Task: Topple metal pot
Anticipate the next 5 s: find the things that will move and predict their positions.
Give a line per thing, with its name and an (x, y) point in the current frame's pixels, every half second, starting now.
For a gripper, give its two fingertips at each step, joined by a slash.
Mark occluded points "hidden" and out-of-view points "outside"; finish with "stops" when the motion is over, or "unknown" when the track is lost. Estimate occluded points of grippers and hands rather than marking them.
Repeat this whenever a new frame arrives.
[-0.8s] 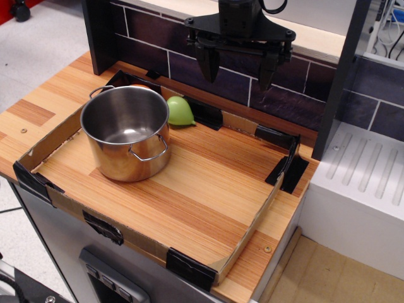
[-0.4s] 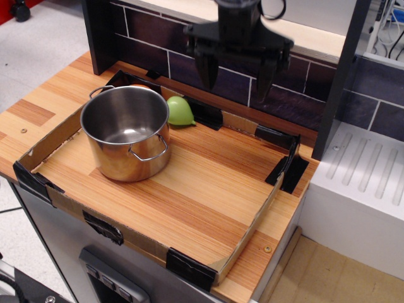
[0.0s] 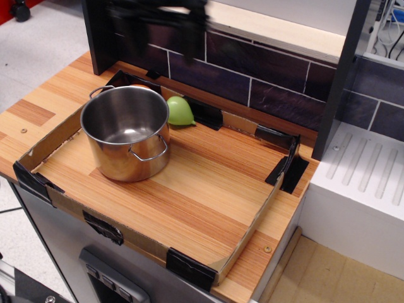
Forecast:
metal pot: (126, 133) (126, 133) (126, 133) (126, 134) (127, 134) (127, 133) (130, 123) (129, 127) (138, 135) (151, 140) (164, 143)
black robot gripper: (140, 56)/(189, 64) (113, 72)/(154, 77) (85, 89)/(119, 91) (79, 97)/(106, 98) (87, 99)/(108, 102) (94, 99)/(109, 102) (96, 92)/(106, 94) (109, 94)/(116, 96) (135, 103)/(142, 106) (141, 105)/(156, 114) (131, 100)/(162, 120)

